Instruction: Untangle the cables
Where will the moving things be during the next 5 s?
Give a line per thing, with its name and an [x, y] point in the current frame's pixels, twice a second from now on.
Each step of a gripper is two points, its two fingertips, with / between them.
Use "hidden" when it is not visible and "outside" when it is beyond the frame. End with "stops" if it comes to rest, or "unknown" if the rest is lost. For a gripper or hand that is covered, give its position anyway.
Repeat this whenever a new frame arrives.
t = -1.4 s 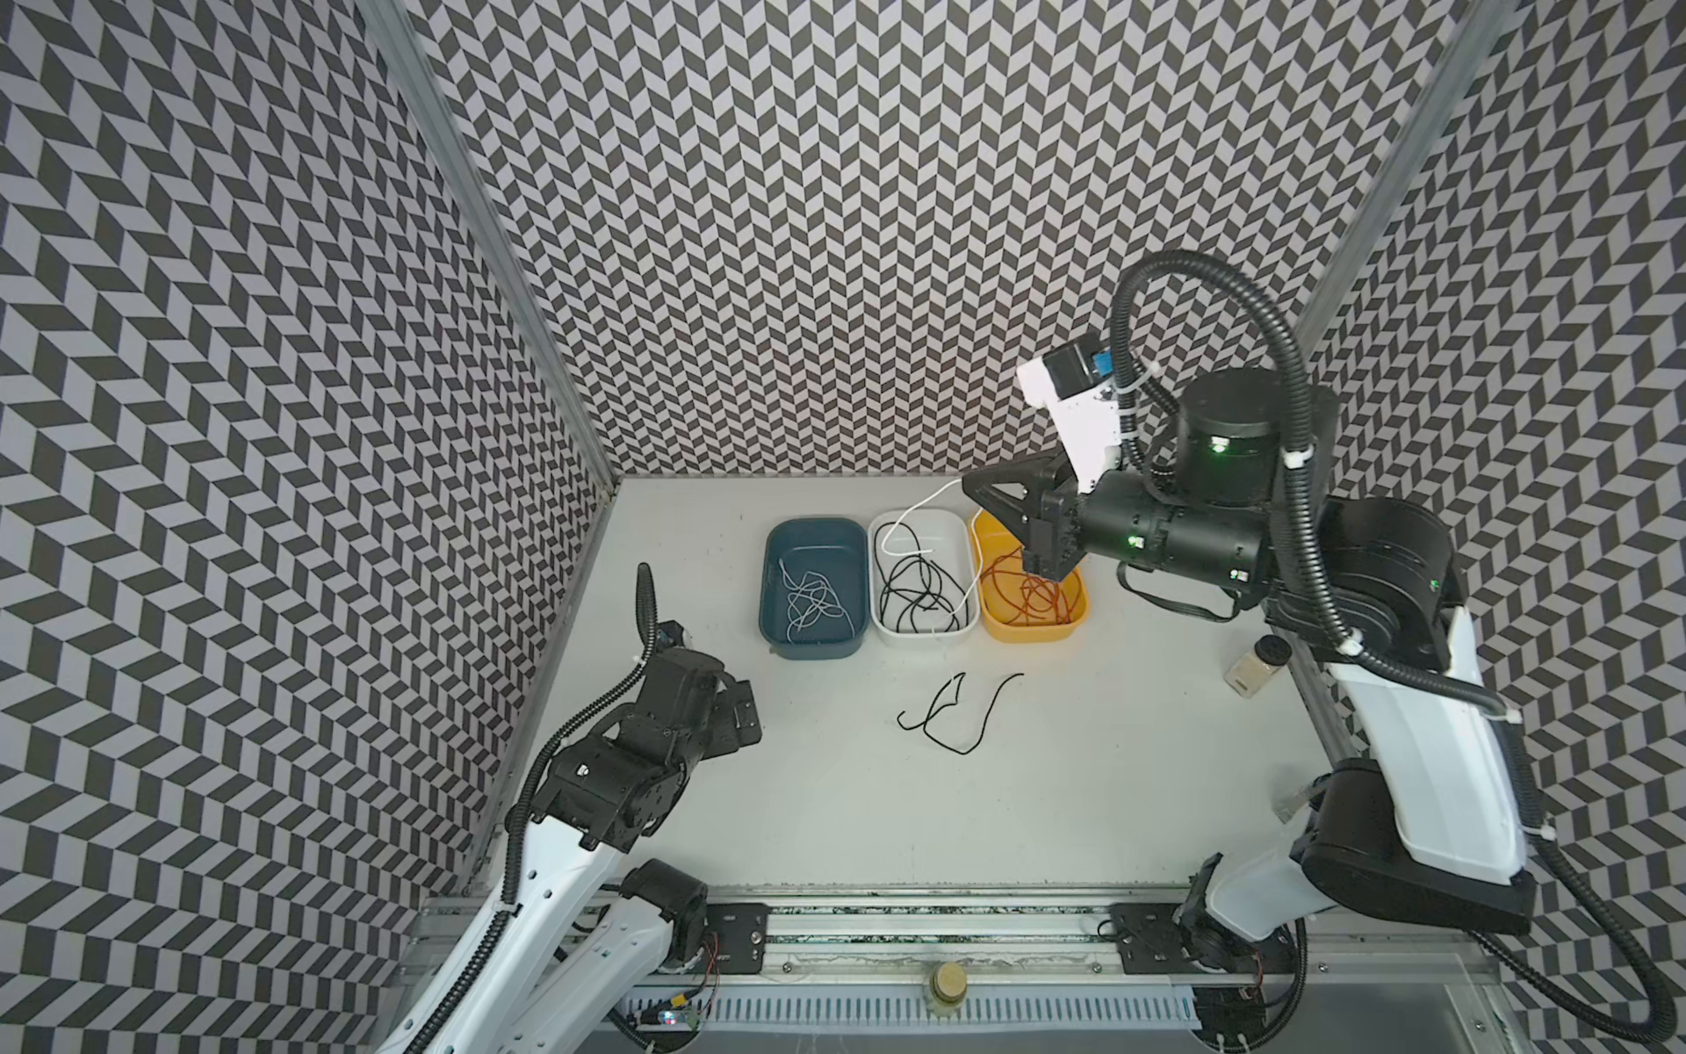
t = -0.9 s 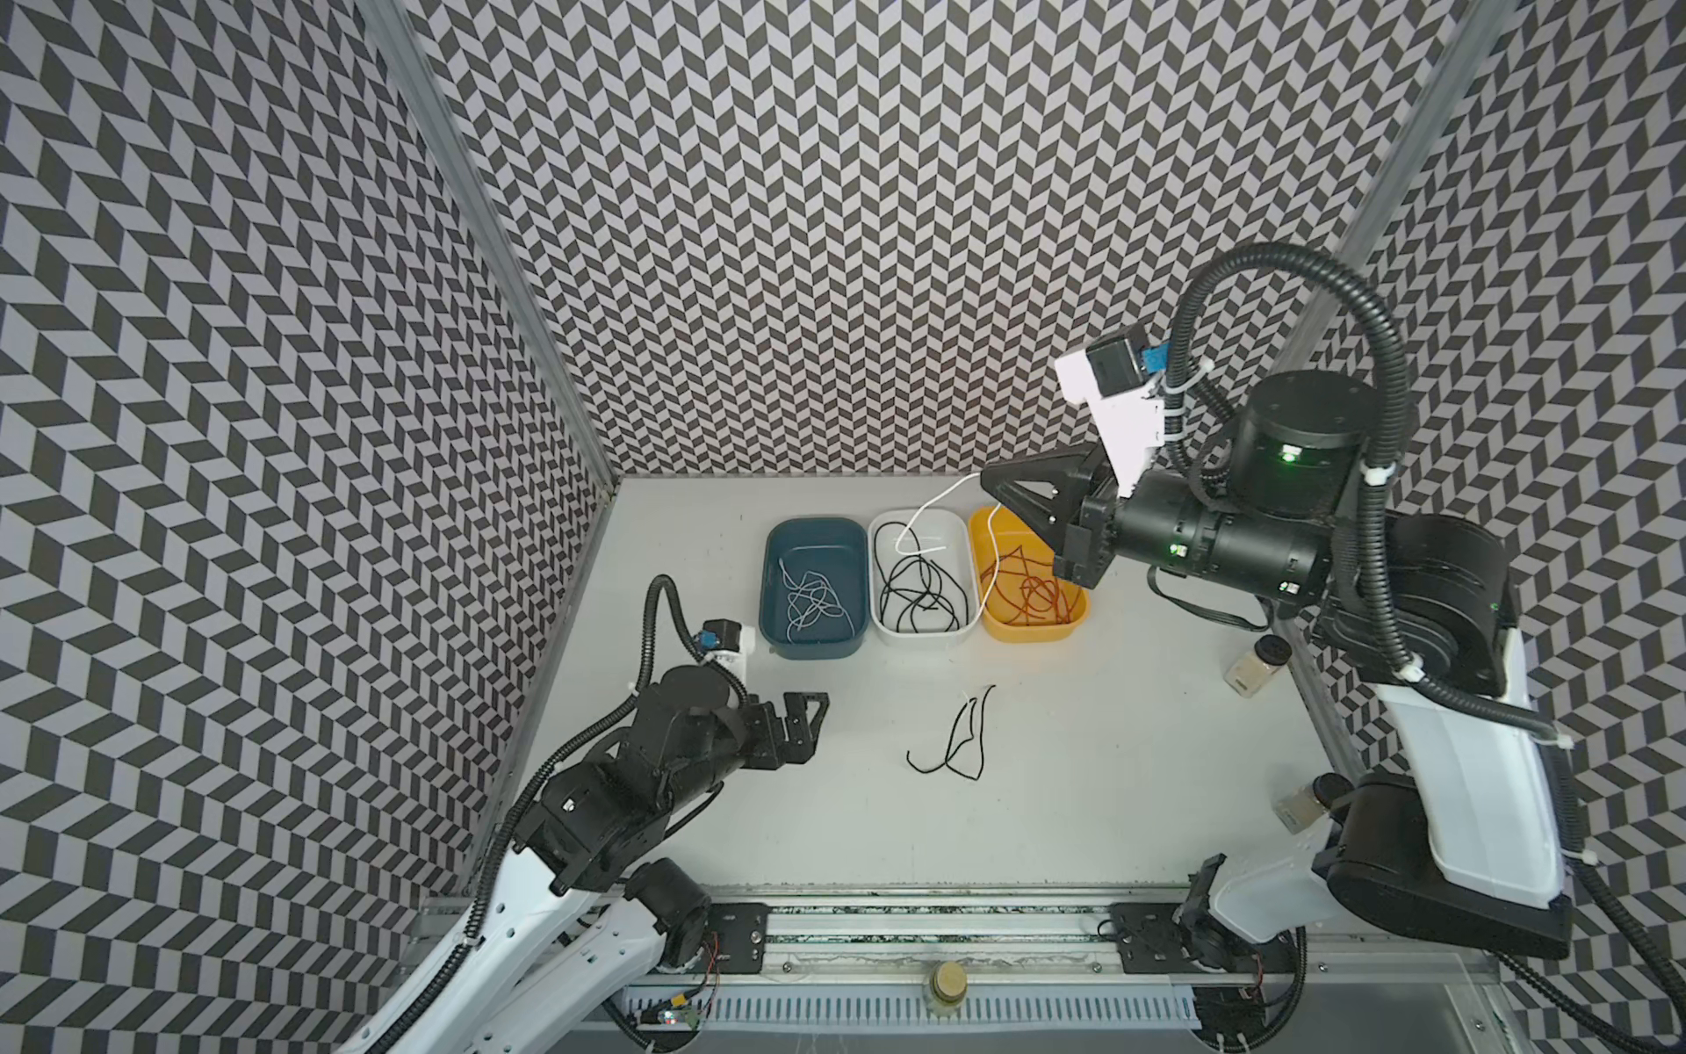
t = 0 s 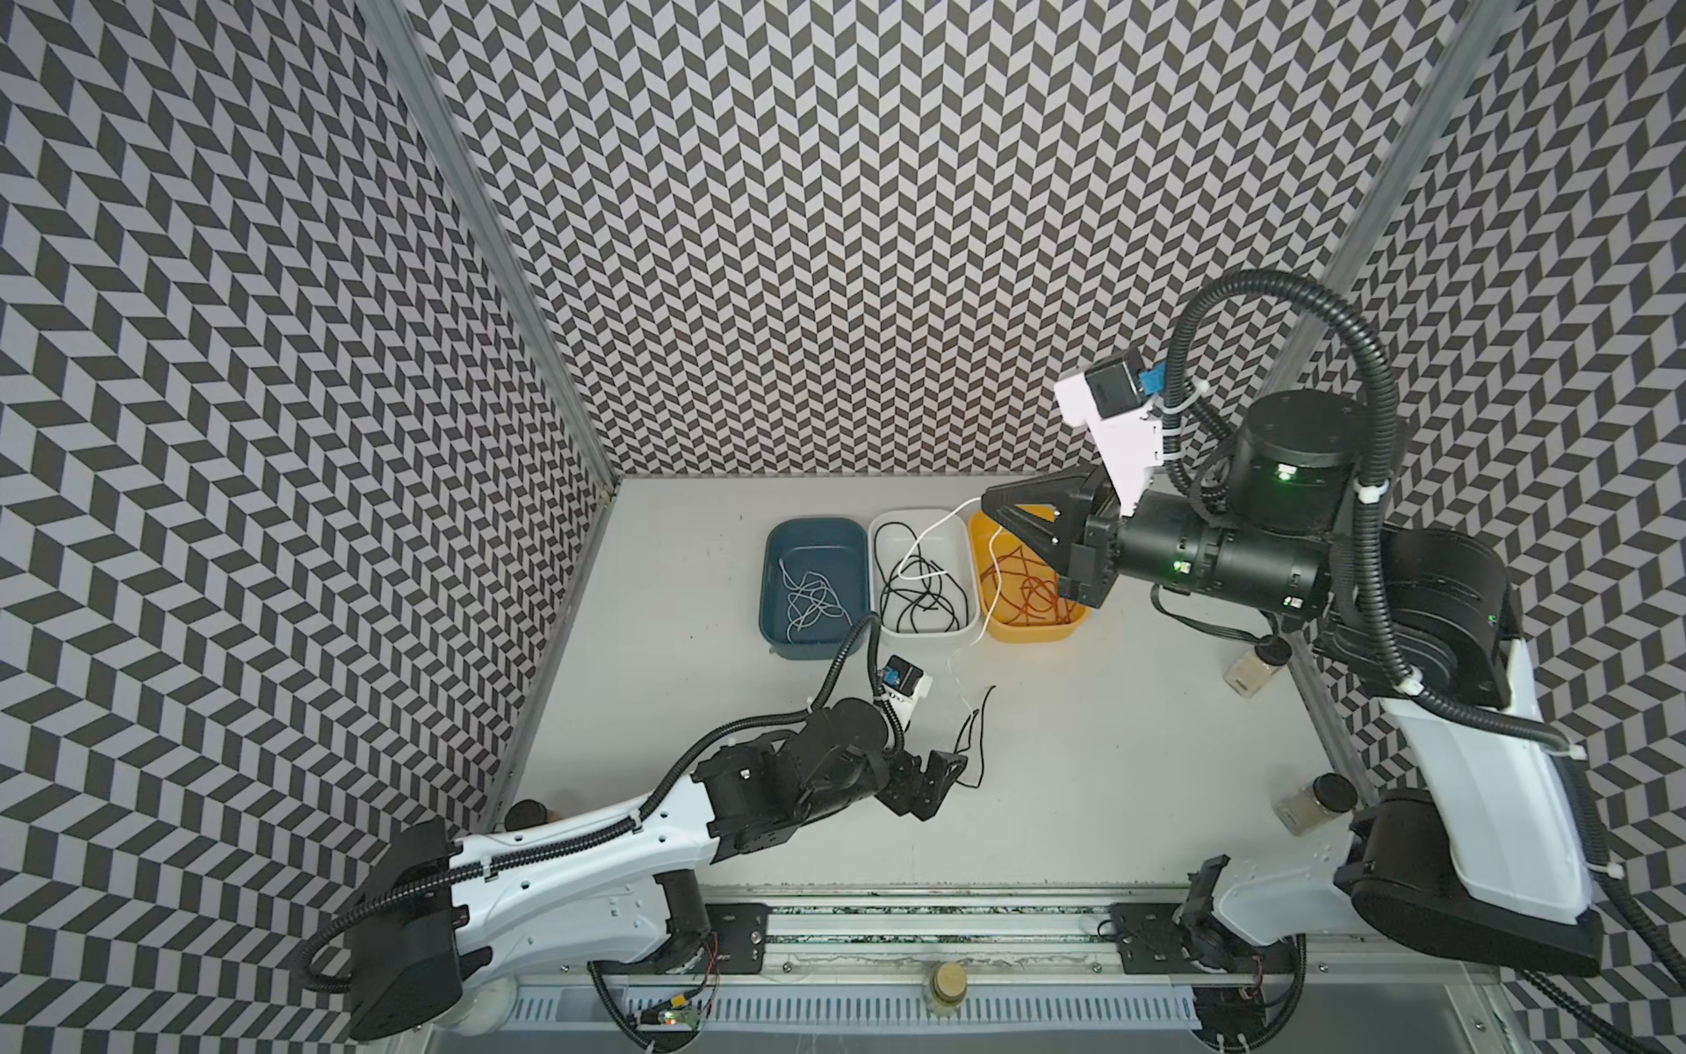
black cable: [959, 740] [941, 742] [924, 744] [906, 746] [856, 691] [806, 637] [756, 582] [685, 540] hidden hidden hidden
white cable: [954, 567] [978, 578] [1003, 589] [1027, 601] [1023, 626] [1019, 652] [1014, 677] [1037, 704] [1064, 743] [1054, 740] [1046, 738]
left gripper: [964, 764]/[943, 754] [943, 757]/[927, 747] [922, 750]/[911, 741] [901, 743]/[896, 735] [836, 698]/[831, 690] [771, 653]/[766, 646] [706, 609]/[701, 601] [676, 565]/[668, 559] [690, 511]/[682, 506] [766, 507]/[758, 503] [839, 508]/[831, 505]
right gripper: [980, 495]/[983, 503] [1022, 500]/[1025, 508] [1064, 504]/[1067, 512] [1106, 509]/[1109, 516] [1117, 575]/[1121, 580] [1127, 642]/[1134, 643] [1138, 709]/[1146, 706] [1130, 717]/[1138, 713] [1106, 740]/[1114, 735] stops

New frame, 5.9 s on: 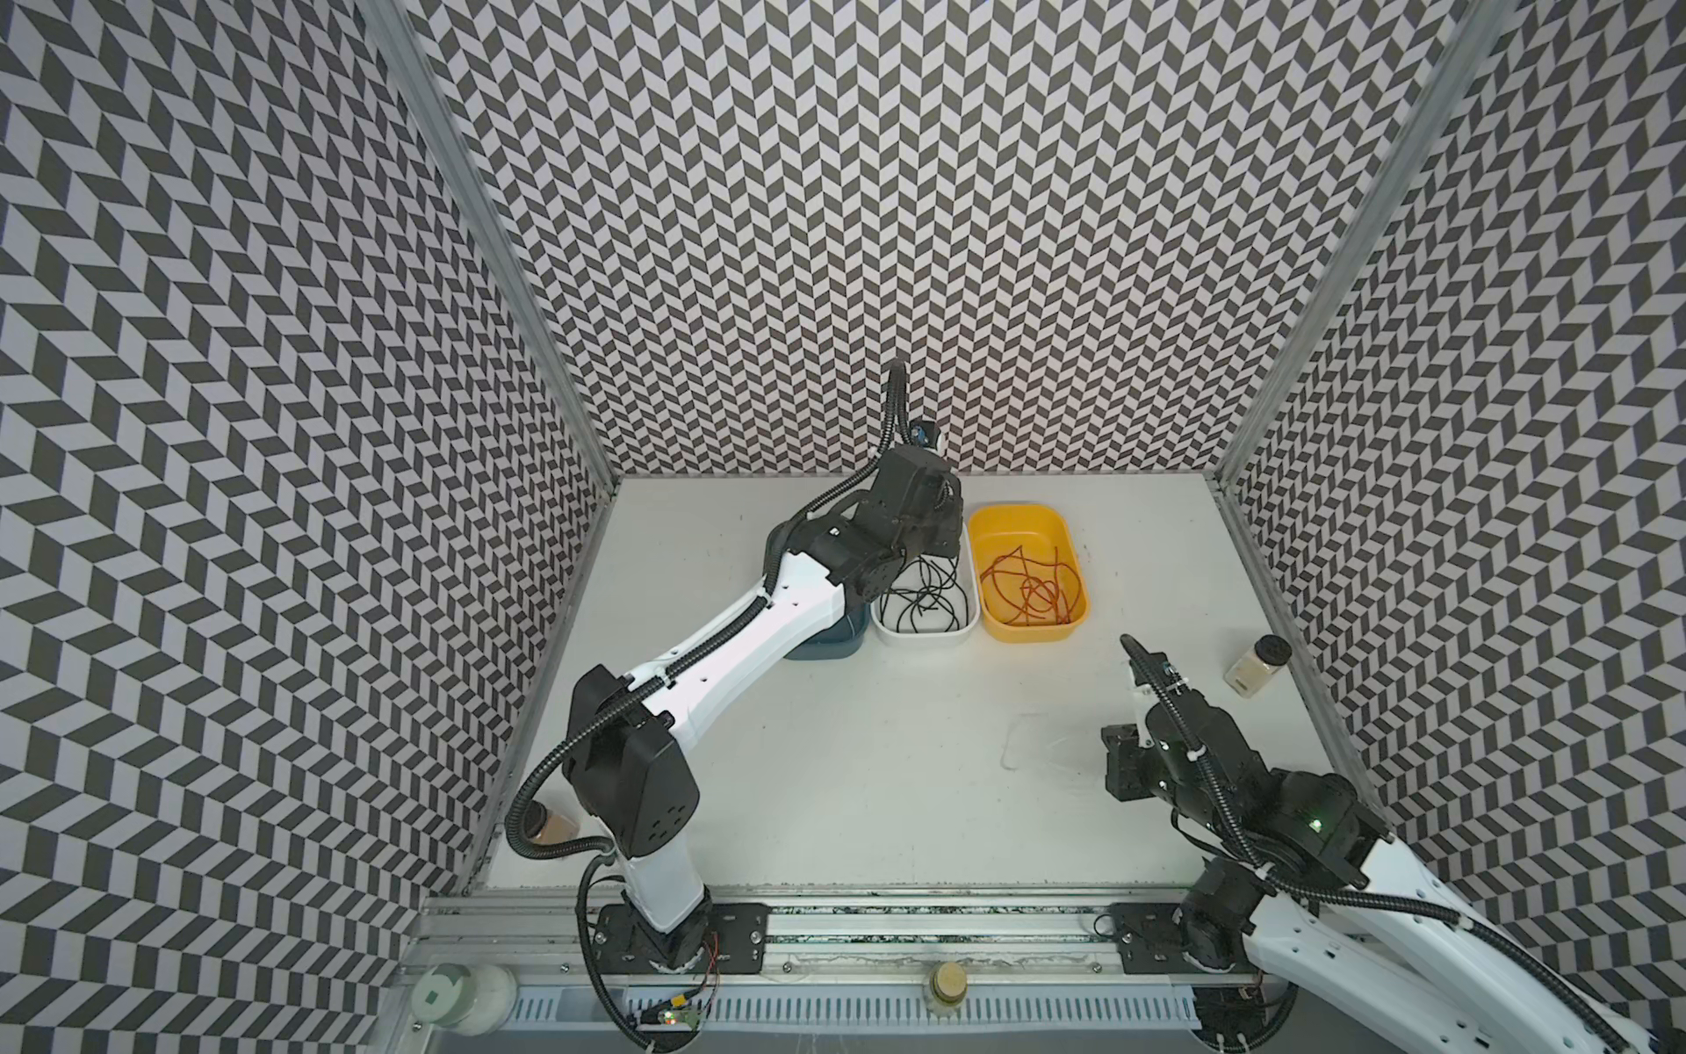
white cable: [1046, 740] [1046, 740] [1044, 742] [1043, 745] [1043, 748] [1043, 748] [1045, 743] [1032, 680] [949, 632] [864, 603] [812, 580]
left gripper: [946, 548]/[935, 548] [930, 569]/[919, 569] [916, 571]/[905, 571] [918, 580]/[907, 578] [930, 590]/[914, 588] [938, 577]/[911, 574] [936, 541]/[906, 537] [861, 546]/[831, 539] [767, 609]/[729, 604] [733, 650]/[685, 654] [728, 660]/[675, 672]
right gripper: [1104, 738]/[1112, 733] [1101, 738]/[1109, 733] [1098, 740]/[1105, 734] [1094, 740]/[1102, 735] [1091, 740]/[1099, 735] [1088, 740]/[1096, 735] [1086, 725]/[1094, 720] [1060, 661]/[1066, 656] [971, 579]/[976, 572] [875, 537]/[881, 530] [811, 530]/[820, 524]

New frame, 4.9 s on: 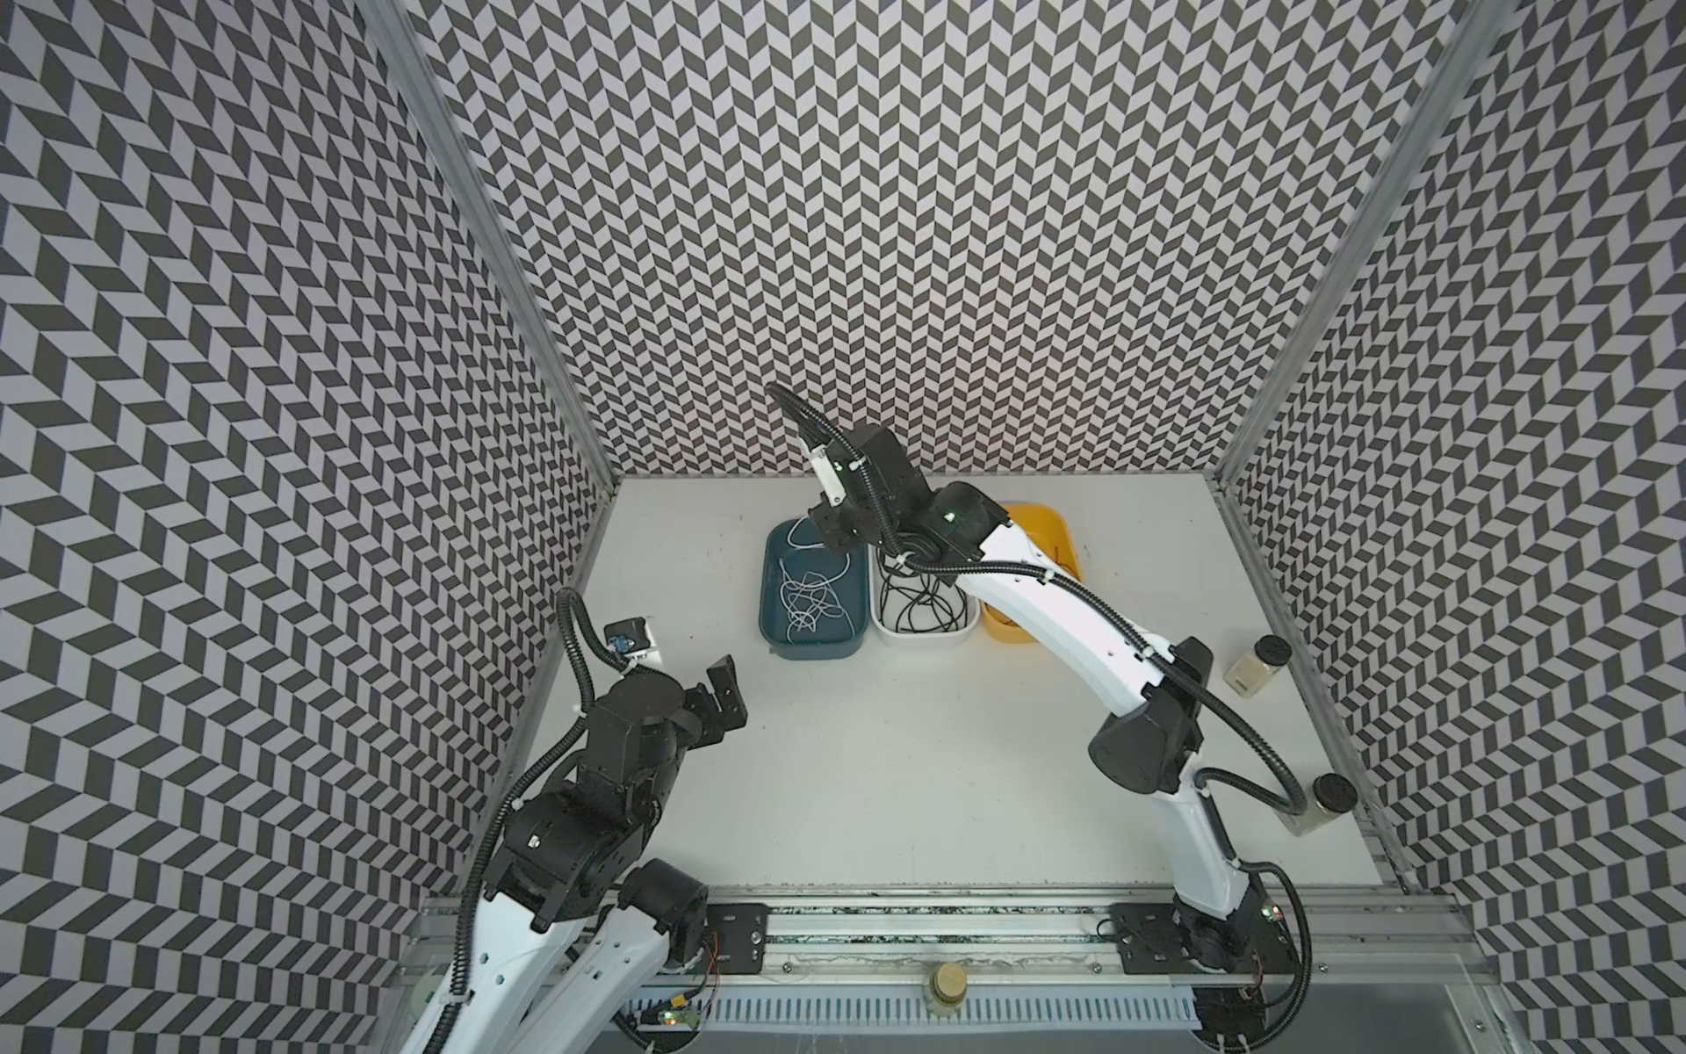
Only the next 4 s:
white cable: [814, 572] [810, 600] stops
left gripper: [727, 659]/[674, 672] [732, 662]/[679, 672] [739, 663]/[684, 672] [737, 666]/[683, 675] [727, 664]/[652, 683] [720, 656]/[621, 685] [715, 634]/[618, 660] [726, 618]/[646, 633] [736, 609]/[668, 617]
right gripper: [811, 519]/[819, 514] [822, 555]/[836, 546] [853, 551]/[876, 539] [930, 586]/[969, 573] [1050, 633]/[1114, 626] [1134, 655]/[1222, 655] [1120, 650]/[1221, 652] [1105, 637]/[1196, 639] [1098, 622]/[1184, 626]

